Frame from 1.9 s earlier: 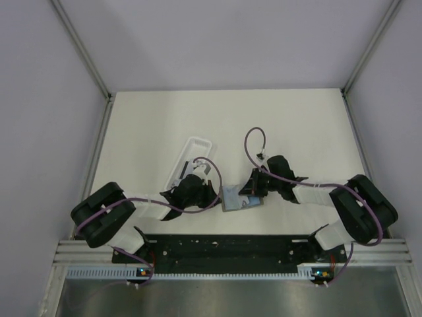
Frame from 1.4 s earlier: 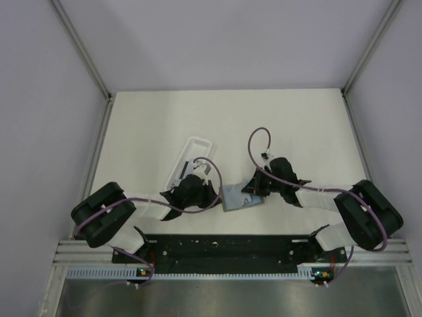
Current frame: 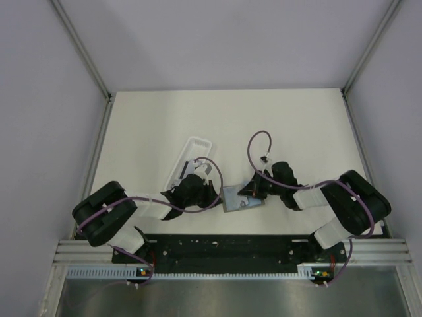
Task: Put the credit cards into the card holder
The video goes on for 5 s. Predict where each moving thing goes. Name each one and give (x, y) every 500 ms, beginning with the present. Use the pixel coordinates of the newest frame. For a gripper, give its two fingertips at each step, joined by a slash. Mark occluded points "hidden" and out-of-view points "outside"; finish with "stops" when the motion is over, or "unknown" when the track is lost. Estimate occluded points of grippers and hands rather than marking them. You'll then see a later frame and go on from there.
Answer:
robot's right gripper: (238, 193)/(238, 193) (234, 194)/(234, 194) (235, 193)/(242, 194) (238, 197)/(244, 198) (231, 197)/(238, 197) (233, 198)/(241, 197) (232, 200)/(240, 198) (232, 202)/(240, 200) (238, 189)/(247, 186) (256, 188)/(266, 186) (267, 189)/(267, 189)

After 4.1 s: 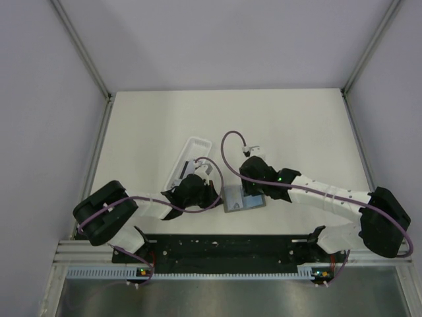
grey card holder: (244, 197) (244, 197) (242, 196) (236, 198) (232, 200) stops
robot's left gripper: (223, 201)/(223, 201) (223, 201)/(223, 201) (223, 201)/(223, 201) (221, 202)/(221, 202) (203, 189)/(203, 189) (195, 189)/(195, 189) (197, 189)/(197, 189) (209, 189)/(209, 189) (221, 192)/(221, 192) (221, 200)/(221, 200) (221, 202)/(221, 202)
robot's right gripper: (244, 188)/(253, 186) (259, 191)/(269, 188) (266, 186)/(266, 186) (238, 190)/(238, 190) (216, 206)/(219, 205) (216, 199)/(220, 196) (232, 192)/(233, 192) (227, 200)/(228, 200) (225, 201)/(226, 200) (230, 192)/(234, 192) (236, 201)/(243, 200)

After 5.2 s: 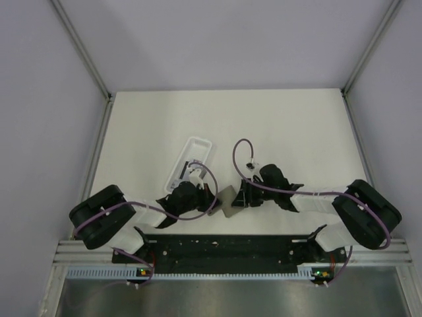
grey card holder: (230, 201) (231, 198) hidden hidden (229, 210) (229, 209) (230, 209) (230, 209) (231, 211) (227, 213) (226, 214)
robot's left gripper: (221, 202)/(221, 202) (215, 198)/(216, 198) (202, 189)/(204, 190) (196, 192)/(198, 192) (195, 193)/(196, 193) (216, 199)/(216, 199) (221, 200)/(221, 200) (224, 207)/(224, 207) stops
robot's right gripper: (232, 204)/(237, 203) (246, 185)/(246, 185) (263, 193)/(263, 193) (240, 207)/(243, 205) (220, 202)/(232, 195) (241, 200)/(251, 197) (240, 201)/(244, 200) (242, 200)/(242, 200) (234, 207)/(234, 207) (224, 212)/(228, 210) (234, 202)/(237, 201)

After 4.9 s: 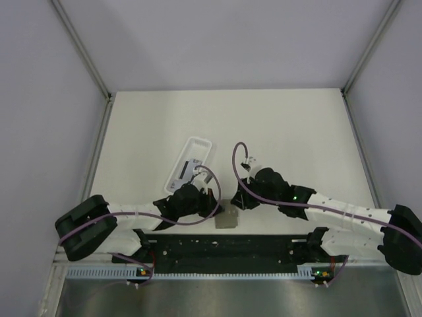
robot's left gripper: (224, 209)/(224, 209) (222, 211)/(222, 211) (223, 212)/(223, 212) (223, 212)/(223, 212) (223, 212)/(223, 212) (223, 212)/(223, 212) (223, 212)/(223, 212) (223, 212)/(223, 212) (222, 212)/(222, 212) (220, 213)/(220, 213) (205, 187)/(214, 189)
robot's right gripper: (231, 201)/(235, 200) (239, 211)/(240, 211) (233, 213)/(234, 212) (233, 214)/(234, 214) (229, 210)/(230, 210) (229, 211)/(230, 211) (229, 211)/(230, 210) (226, 211)/(227, 211) (225, 212)/(226, 211) (223, 212)/(226, 211) (218, 201)/(231, 195)

